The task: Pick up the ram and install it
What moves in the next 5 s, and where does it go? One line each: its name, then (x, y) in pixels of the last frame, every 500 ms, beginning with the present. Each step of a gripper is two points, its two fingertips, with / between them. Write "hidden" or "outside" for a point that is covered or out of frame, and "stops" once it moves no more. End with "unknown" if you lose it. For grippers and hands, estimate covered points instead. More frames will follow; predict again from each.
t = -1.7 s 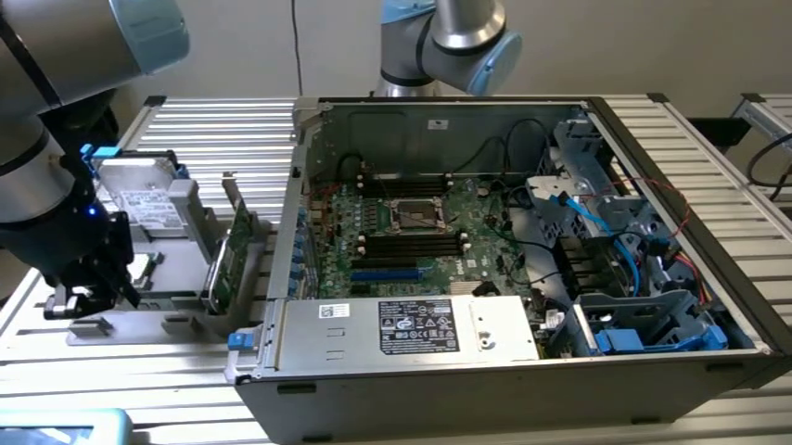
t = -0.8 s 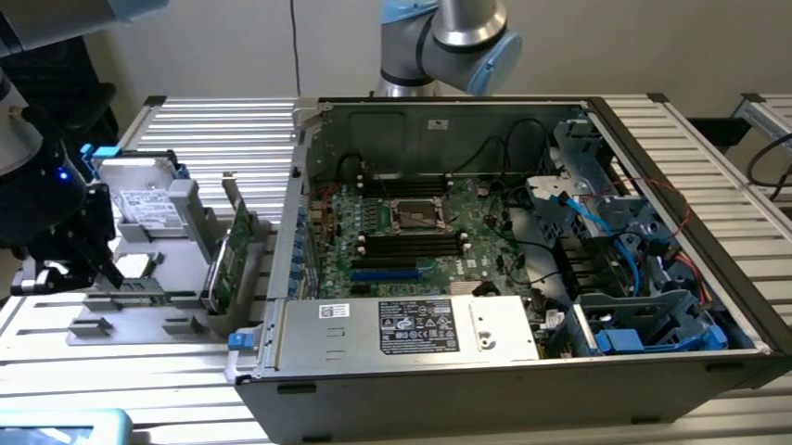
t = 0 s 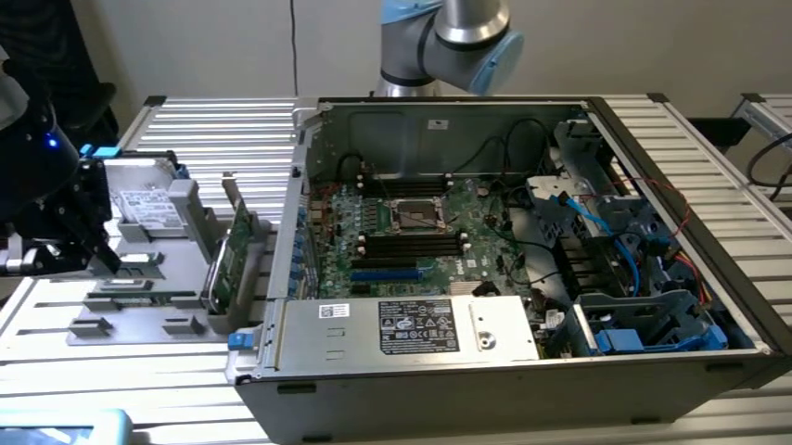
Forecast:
green RAM stick: (79, 269) (82, 258) (85, 247) (92, 237) (111, 230) (131, 223) (157, 220) (184, 219) (212, 218) (239, 217) (266, 216)
gripper: (108, 268)/(106, 270) (107, 256)/(105, 259) (108, 243)/(107, 246) (117, 232)/(115, 235) (136, 225)/(135, 228) (158, 219)/(157, 222) (185, 216)/(184, 220) (214, 215)/(213, 218) (241, 214)/(240, 218) (268, 214)/(268, 217) (295, 213)/(295, 216)

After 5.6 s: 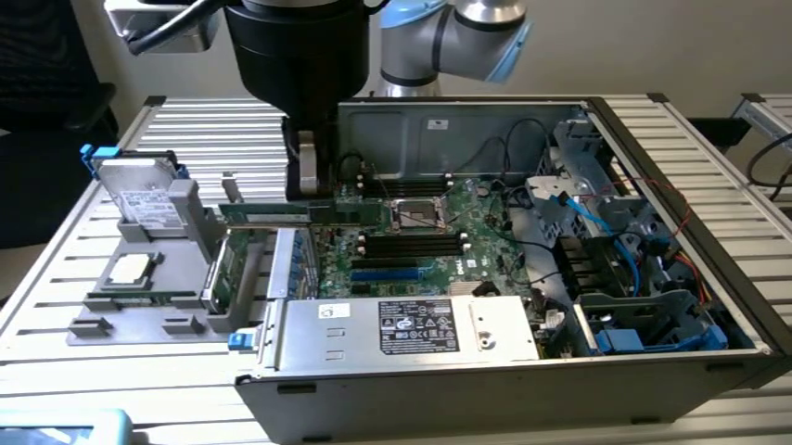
green RAM stick: (301, 214) (327, 209) (353, 203) (374, 196) (386, 192) (396, 187) (405, 181) (411, 172) (417, 163) stops
gripper: (328, 211)/(328, 214) (355, 207)/(355, 210) (376, 200)/(377, 203) (395, 194)/(396, 197) (407, 189)/(407, 191) (416, 184)/(416, 186) (427, 179)/(427, 181) (433, 172)/(434, 174) (435, 161)/(436, 163) stops

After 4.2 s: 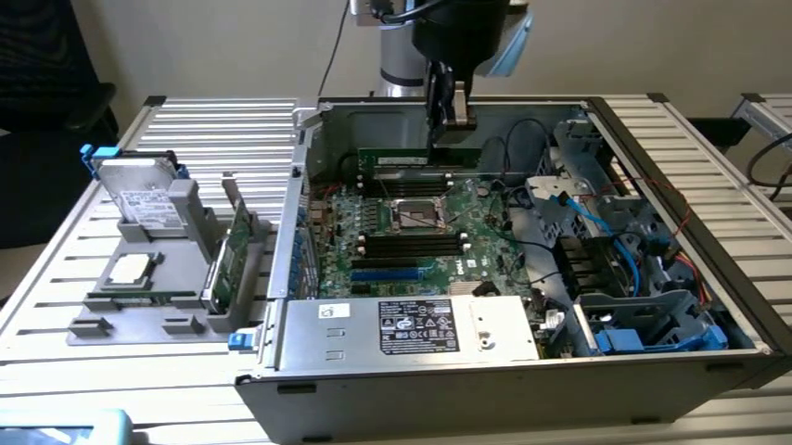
green RAM stick: (420, 159) (420, 159) (420, 159) (421, 160) (421, 160) (421, 162) (421, 165) (421, 168) (421, 170) stops
gripper: (436, 157)/(436, 159) (436, 155)/(437, 157) (437, 156)/(437, 158) (436, 156)/(437, 158) (436, 156)/(437, 158) (436, 159)/(437, 161) (436, 163)/(437, 165) (436, 165)/(437, 167) (436, 166)/(437, 168) (436, 170)/(437, 172) (435, 174)/(436, 176)

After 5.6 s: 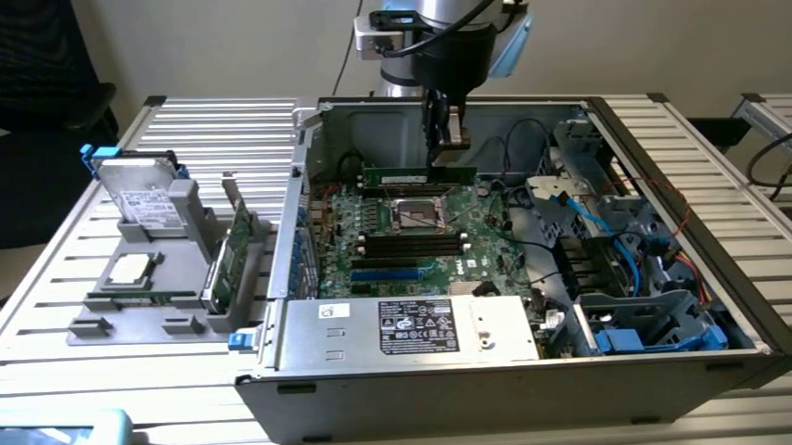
green RAM stick: (420, 177) (420, 179) (419, 182) (418, 187) (418, 192) (417, 196) (417, 200) (416, 204) (416, 208) (416, 212) (416, 217)
gripper: (434, 175)/(435, 177) (434, 178)/(434, 180) (434, 180)/(434, 182) (433, 185)/(434, 187) (432, 190)/(433, 192) (431, 194)/(432, 196) (430, 197)/(431, 199) (429, 203)/(430, 204) (429, 207)/(429, 209) (429, 212)/(429, 214) (429, 217)/(429, 219)

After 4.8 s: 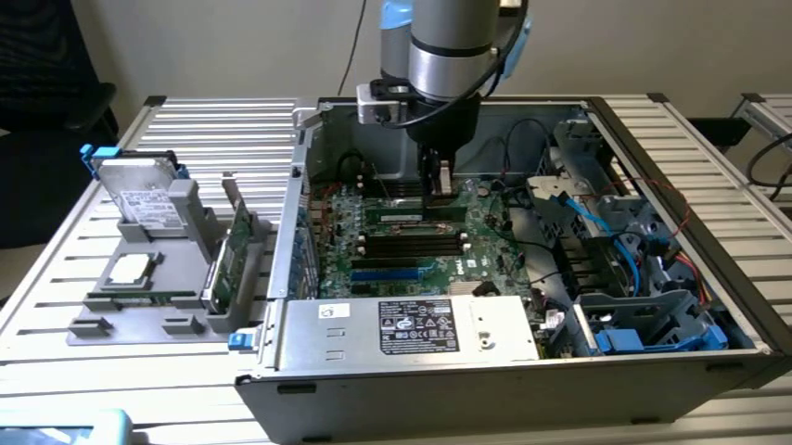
green RAM stick: (416, 215) (416, 220) (416, 224) (415, 227) (415, 231) stops
gripper: (429, 214)/(429, 216) (429, 219)/(429, 221) (429, 223)/(429, 225) (428, 227)/(428, 229) (428, 230)/(428, 232) stops

